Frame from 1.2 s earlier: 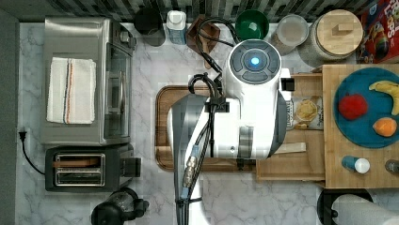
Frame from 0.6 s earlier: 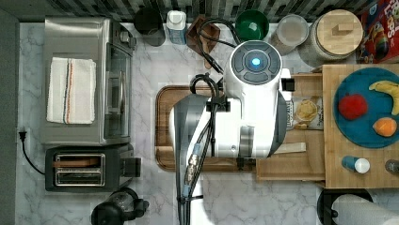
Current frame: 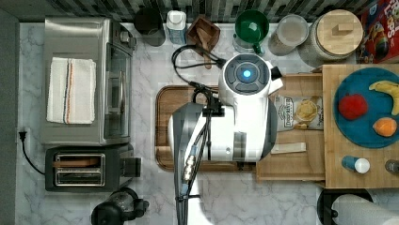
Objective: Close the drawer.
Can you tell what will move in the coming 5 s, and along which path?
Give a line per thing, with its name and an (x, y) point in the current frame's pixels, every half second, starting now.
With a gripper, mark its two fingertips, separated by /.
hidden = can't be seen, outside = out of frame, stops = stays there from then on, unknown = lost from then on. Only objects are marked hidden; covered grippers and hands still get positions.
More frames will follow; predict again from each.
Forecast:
wooden drawer: (294, 127) (294, 127) (294, 127) (295, 127) (297, 127) (301, 127) (315, 127) (339, 127) hidden hidden hidden
bag of chips: (298, 114) (298, 114) (298, 114) (299, 114) (301, 114) (304, 114) (319, 114) (335, 114) hidden hidden hidden
pale wooden block: (288, 148) (288, 148) (288, 148) (289, 148) (291, 148) (294, 148) (308, 148) (324, 148) hidden hidden hidden
gripper: (249, 109)/(221, 102) (235, 101)/(212, 101) (226, 105)/(220, 105) (233, 109)/(228, 109) (236, 120)/(232, 121) (241, 117)/(237, 118) (253, 118)/(249, 119) (280, 118)/(275, 119) (304, 116)/(300, 117) stops

